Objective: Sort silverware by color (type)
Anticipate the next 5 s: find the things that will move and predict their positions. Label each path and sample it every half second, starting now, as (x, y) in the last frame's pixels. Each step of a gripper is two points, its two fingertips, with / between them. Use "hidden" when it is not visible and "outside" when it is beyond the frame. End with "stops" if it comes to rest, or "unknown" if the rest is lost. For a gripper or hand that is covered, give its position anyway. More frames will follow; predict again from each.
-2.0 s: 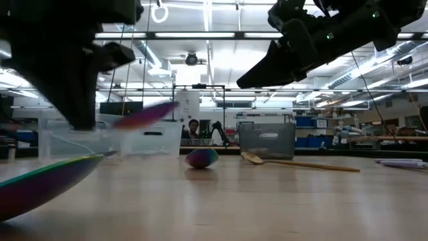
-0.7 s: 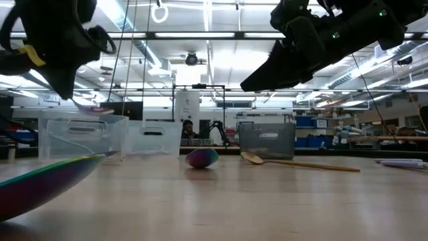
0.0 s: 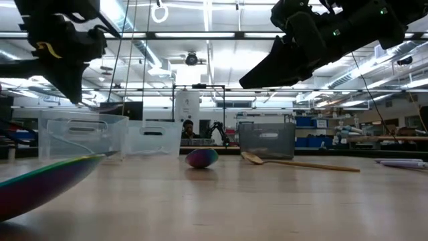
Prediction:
iridescent metal spoon: (87, 106) (83, 114) (89, 122) (92, 132) (93, 145) stops
robot's left gripper: (79, 102)/(78, 103) (85, 115)/(83, 115) (92, 119)/(91, 119) (91, 128)/(89, 129) (93, 134)/(84, 137) (103, 118)/(93, 121) (120, 95)/(110, 97) (121, 97)/(107, 97) (104, 125)/(80, 121) (77, 89)/(39, 71) (18, 78)/outside

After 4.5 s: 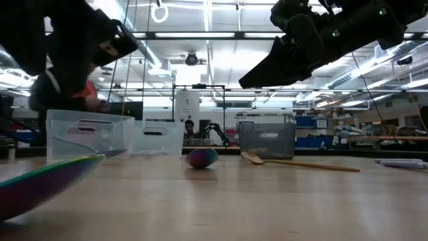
iridescent metal spoon: (39, 187) (39, 187) (39, 187) (41, 188) (45, 190) (52, 191) (55, 158) (66, 138) (108, 60) (107, 67) (102, 82)
robot's left gripper: (77, 89)/(39, 71) (18, 78)/outside outside outside outside outside outside (21, 132)/(17, 134) (95, 65)/(93, 66) (102, 70)/(101, 71) (87, 88)/(86, 88)
robot's right gripper: (242, 83)/(243, 85) (237, 83)/(239, 85) (233, 80)/(235, 82) (233, 81)/(235, 83) (234, 81)/(236, 83) (233, 81)/(236, 83) (235, 83)/(236, 85) (240, 89)/(242, 91) (243, 92)/(244, 95) (244, 92)/(245, 94) (246, 94)/(248, 97)

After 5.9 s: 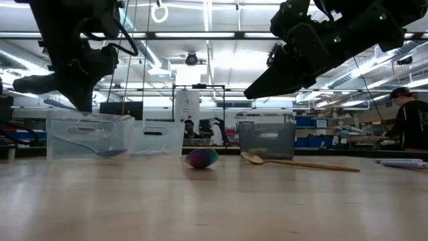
iridescent metal spoon: (90, 112) (93, 125) (94, 131) (93, 147) stops
robot's left gripper: (89, 114)/(88, 115) (94, 118)/(93, 119) (92, 130)/(90, 132) (96, 128)/(87, 133) (142, 91)/(138, 96) (178, 64)/(177, 65) (178, 57)/(172, 53) (170, 79)/(160, 75) (167, 95)/(155, 94) (162, 93)/(150, 92) (164, 97)/(154, 93)
robot's right gripper: (247, 94)/(248, 96) (247, 94)/(248, 96) (246, 93)/(247, 95) (246, 93)/(247, 96) (253, 105)/(254, 106) (268, 127)/(268, 127) (272, 156)/(274, 153) (279, 170)/(281, 167) (281, 172)/(283, 171) (281, 169)/(281, 169) (270, 157)/(270, 157)

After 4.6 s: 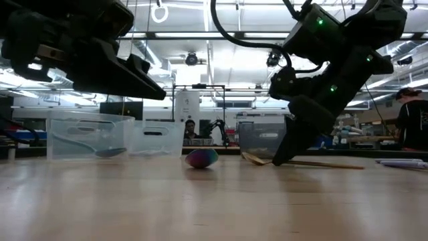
gold spoon: (296, 163) (290, 158) (269, 133) (264, 119) (264, 110) (267, 105) (267, 108) (263, 117) (266, 134) (268, 150) (269, 153)
robot's left gripper: (163, 95)/(152, 93) (164, 97)/(154, 93) (164, 97)/(154, 93) (164, 97)/(154, 93) (164, 97)/(154, 93) (161, 103)/(152, 100) stops
robot's right gripper: (278, 164)/(278, 164) (269, 156)/(270, 156) (254, 134)/(254, 134) (239, 109)/(240, 109) (245, 103)/(246, 102) (256, 106)/(257, 106) (259, 105)/(259, 105) (254, 113)/(255, 113) (266, 129)/(267, 129) (264, 131)/(267, 132) (258, 121)/(265, 122)

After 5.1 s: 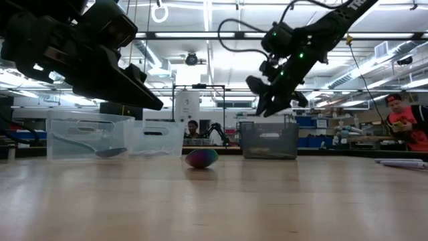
iridescent metal spoon: (201, 159) (201, 159) (201, 159) (201, 159) (201, 159) (201, 159) (200, 159) (196, 159) (195, 158) (192, 157) (178, 130)
robot's left gripper: (161, 106)/(152, 103) (170, 118)/(165, 119) (176, 127)/(168, 130) (186, 132)/(174, 136) (194, 130)/(182, 134) (205, 143)/(192, 147) (202, 163)/(186, 166) (181, 168)/(179, 169) (185, 163)/(183, 163) (180, 160)/(179, 161) (176, 115)/(176, 115)
robot's right gripper: (257, 115)/(264, 116) (242, 91)/(248, 95) (257, 93)/(261, 98) (268, 101)/(271, 106) (274, 106)/(275, 112) (286, 116)/(285, 122) (286, 118)/(285, 123) (284, 117)/(283, 122) stops

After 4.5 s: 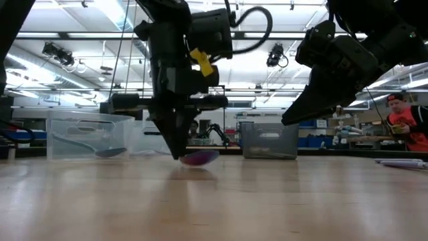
iridescent metal spoon: (192, 157) (178, 130) (164, 103) (147, 81) (120, 83) (102, 99) (98, 122) (98, 133) (94, 147) stops
robot's left gripper: (180, 160)/(179, 161) (176, 115)/(176, 115) (151, 99)/(151, 99) (136, 76)/(136, 76) (108, 82)/(108, 82) (89, 100)/(89, 100) (87, 121)/(87, 121) (88, 129)/(88, 129) (103, 117)/(94, 122) (141, 78)/(138, 79) (156, 62)/(151, 60)
robot's right gripper: (284, 117)/(283, 122) (283, 115)/(282, 120) (280, 112)/(279, 117) (278, 111)/(277, 115) (276, 108)/(276, 113) (275, 106)/(274, 111) (275, 106)/(274, 110) (275, 106)/(274, 110) (275, 105)/(274, 110) (273, 106)/(273, 110) (289, 133)/(290, 135)

